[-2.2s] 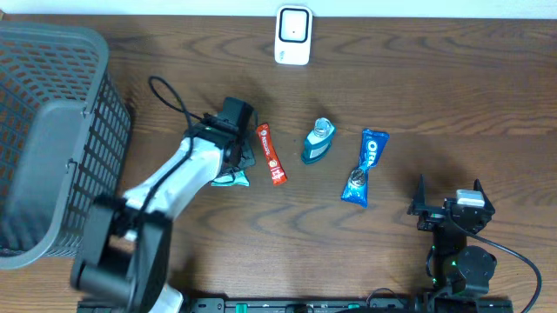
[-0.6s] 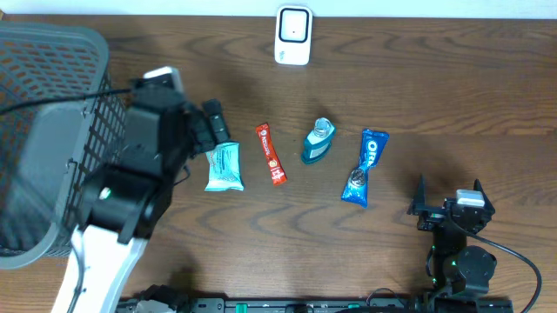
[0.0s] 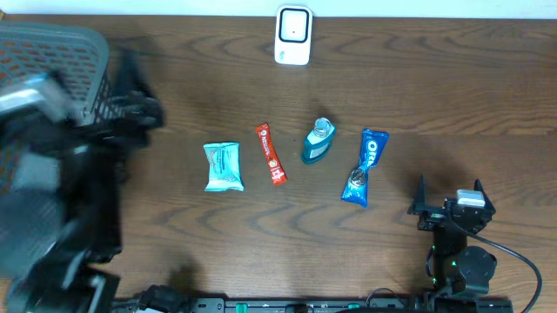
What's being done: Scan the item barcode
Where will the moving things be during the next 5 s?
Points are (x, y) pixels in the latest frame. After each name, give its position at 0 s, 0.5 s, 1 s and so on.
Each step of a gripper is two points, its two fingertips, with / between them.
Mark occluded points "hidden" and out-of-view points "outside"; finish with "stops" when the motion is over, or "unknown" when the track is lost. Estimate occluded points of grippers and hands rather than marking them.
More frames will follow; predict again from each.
robot's left gripper: (60, 67)/(129, 50) outside/(22, 56) outside outside outside/(1, 257) outside/(26, 254) outside/(48, 240) (83, 185)/(144, 176) (130, 175)/(183, 176) (144, 180)/(191, 178) (141, 181)/(188, 177)
robot's right gripper: (425, 174)/(475, 180) (407, 175)/(454, 173) (398, 160)/(445, 150) (383, 147)/(421, 137) (336, 140)/(372, 114) (316, 154)/(345, 119) (312, 160)/(338, 118) (312, 162)/(337, 119) (309, 158)/(332, 115) stops

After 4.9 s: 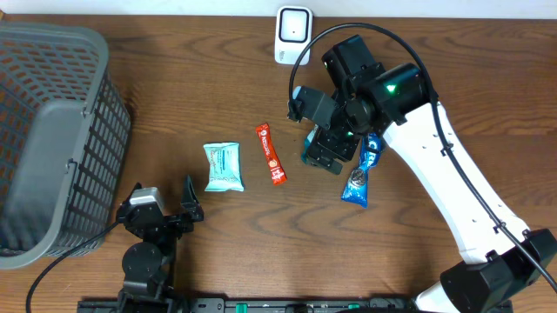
teal mouthwash bottle: (319, 141) (319, 141) (319, 141) (318, 141) (317, 140) (316, 139) (315, 137) (312, 133) (301, 104) (293, 119) (308, 132)
robot's right gripper: (309, 160)/(330, 118) (303, 165)/(322, 121) (313, 167)/(320, 126) (322, 156)/(315, 110) (332, 150)/(321, 109) (322, 142)/(317, 125) (317, 142)/(314, 128) (314, 136)/(312, 121) (301, 108)/(305, 92) (289, 115)/(298, 105) (283, 130)/(293, 121)

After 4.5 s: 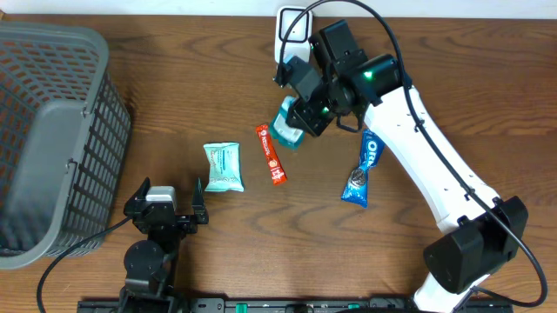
teal mouthwash bottle: (293, 119) (308, 132) (322, 146) (333, 156) (333, 156) (333, 156) (332, 154) (331, 144) (326, 128) (319, 115) (308, 114)
robot's right gripper: (289, 115)/(298, 105) (283, 130)/(293, 121) (277, 126)/(303, 114) (303, 114)/(340, 123) (318, 128)/(350, 155) (325, 124)/(345, 154) (326, 137)/(341, 160) (321, 133)/(341, 148) (326, 106)/(349, 116) (317, 89)/(344, 97) (289, 94)/(315, 104)

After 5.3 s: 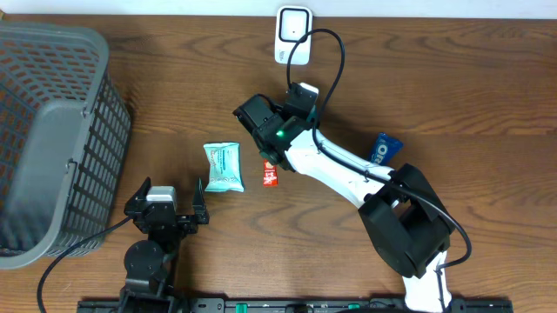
teal mouthwash bottle: (298, 117) (294, 117) (292, 112) (293, 110) (297, 115) (302, 118) (302, 118) (301, 120) (301, 109) (301, 112) (304, 99)
robot's right gripper: (285, 107)/(309, 118) (281, 113)/(306, 123) (278, 99)/(303, 111) (280, 94)/(304, 107) (287, 99)/(312, 114) (282, 97)/(318, 116) (275, 111)/(321, 108) (281, 132)/(319, 104) (282, 116)/(317, 87) (283, 114)/(305, 96) (292, 108)/(302, 99)

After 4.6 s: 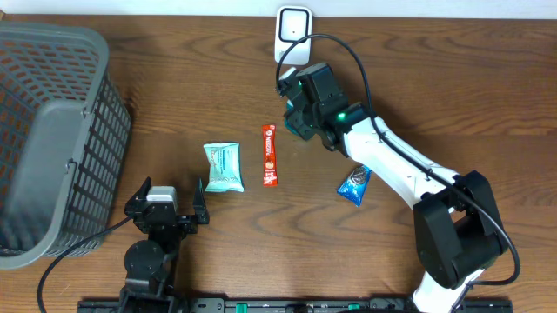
teal mouthwash bottle: (301, 112) (305, 96) (309, 79) (313, 63) (315, 17) (311, 9) (308, 8) (305, 12) (309, 20) (363, 22) (460, 44)
robot's right gripper: (288, 111)/(305, 96) (294, 107)/(304, 98) (307, 91)/(318, 82) (308, 47)/(319, 38) (304, 15)/(315, 6) (299, 4)/outside (293, 4)/outside (291, 17)/(299, 9) (291, 7)/outside (336, 9)/(343, 3) (452, 24)/(461, 19)

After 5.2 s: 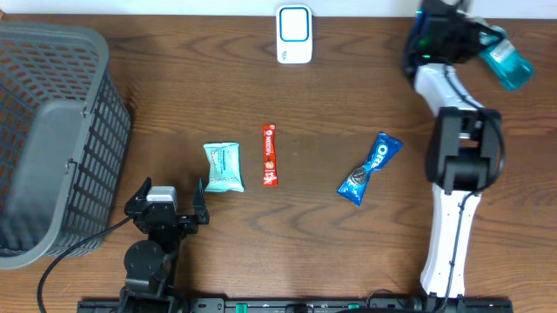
blue Oreo packet: (369, 169) (369, 169) (369, 169) (369, 169) (369, 169) (369, 169) (369, 169) (369, 169) (369, 169) (373, 176) (375, 179)
robot's right gripper: (493, 39)/(501, 35) (545, 98)/(555, 93) outside (535, 125)/outside (506, 67)/(549, 88) (392, 87)/(435, 101) (353, 112)/(392, 128) (349, 144)/(376, 157) (365, 154)/(389, 167) (370, 170)/(380, 174) (377, 179)/(377, 179)

